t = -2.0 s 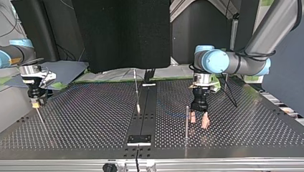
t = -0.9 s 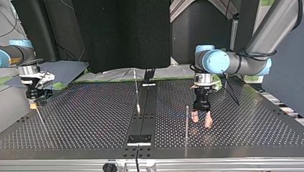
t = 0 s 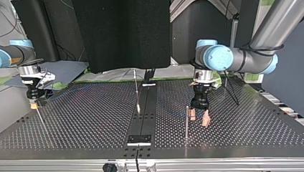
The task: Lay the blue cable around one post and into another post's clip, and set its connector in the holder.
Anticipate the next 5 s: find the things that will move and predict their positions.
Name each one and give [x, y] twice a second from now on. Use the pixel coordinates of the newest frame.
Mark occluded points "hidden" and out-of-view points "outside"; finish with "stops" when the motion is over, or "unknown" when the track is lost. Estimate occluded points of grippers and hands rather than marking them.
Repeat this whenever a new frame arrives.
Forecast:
robot's left gripper: [198, 115] [199, 112] [199, 105] [196, 103] [203, 100] [208, 109] [204, 114] [197, 103] [194, 92] [193, 82] [190, 86]

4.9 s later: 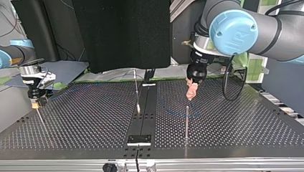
robot's left gripper: [192, 84] [191, 94] [193, 103] [196, 102] [197, 101] [199, 101] [200, 101] [201, 101] [200, 96] [187, 85] [180, 73]

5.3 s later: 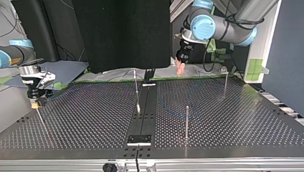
robot's left gripper: [180, 65] [181, 55] [184, 46] [186, 37] [185, 33] [183, 48] [183, 52] [184, 54] [185, 53] stops

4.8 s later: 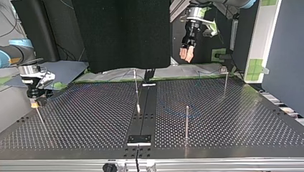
robot's left gripper: [187, 53] [187, 53] [187, 53] [188, 53] [189, 53] [189, 54] [189, 51] [184, 43] [174, 45] [164, 48] [158, 42]
robot's right gripper: [38, 102] [37, 102] [36, 101] [34, 101] [34, 101] [35, 97] [55, 92] [75, 84] [88, 79] [101, 69] [114, 55]

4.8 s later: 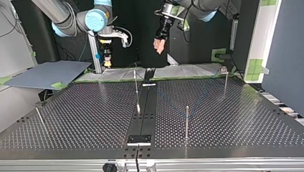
robot's left gripper: [159, 45] [164, 43] [176, 45] [181, 45] stops
robot's right gripper: [107, 61] [125, 46] [124, 45] [119, 53] stops

